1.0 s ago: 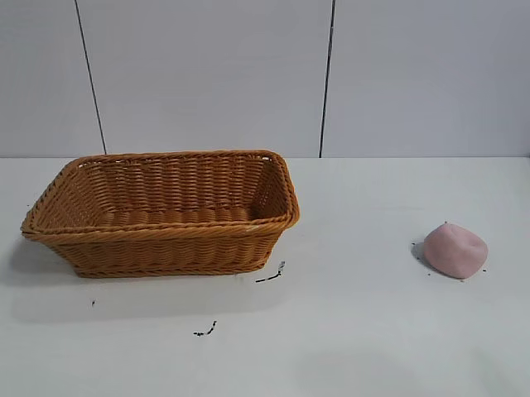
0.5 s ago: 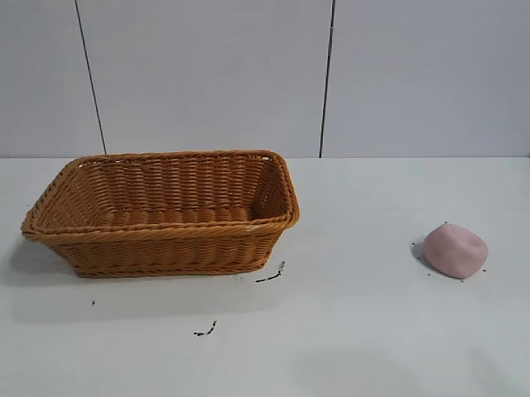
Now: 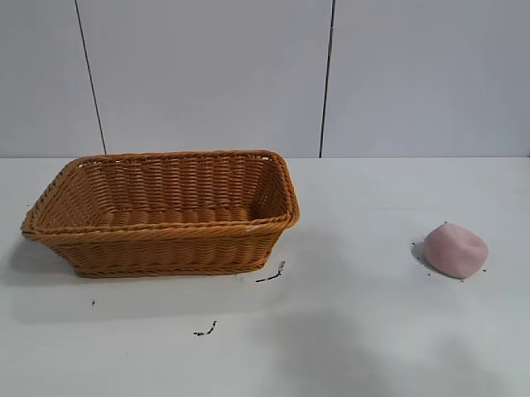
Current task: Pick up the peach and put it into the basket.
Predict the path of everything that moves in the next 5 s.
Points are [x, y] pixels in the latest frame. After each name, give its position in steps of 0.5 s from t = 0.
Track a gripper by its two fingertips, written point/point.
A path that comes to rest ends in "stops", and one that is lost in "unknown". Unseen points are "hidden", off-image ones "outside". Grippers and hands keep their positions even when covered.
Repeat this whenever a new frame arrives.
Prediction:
pink peach: [455, 251] [455, 251] [455, 251] [456, 250] [461, 219] [440, 80] [289, 59] [199, 161] [194, 208] [194, 215] [194, 215]
black robot gripper: outside [496, 130]/[528, 128] [438, 221]/[520, 222] [426, 257]/[501, 258] [458, 227]/[475, 219] [434, 89]/[451, 81] [285, 69]/[300, 60] [194, 165]/[215, 153] [173, 186]/[231, 164] [205, 111]/[272, 101] [353, 97]/[420, 95]

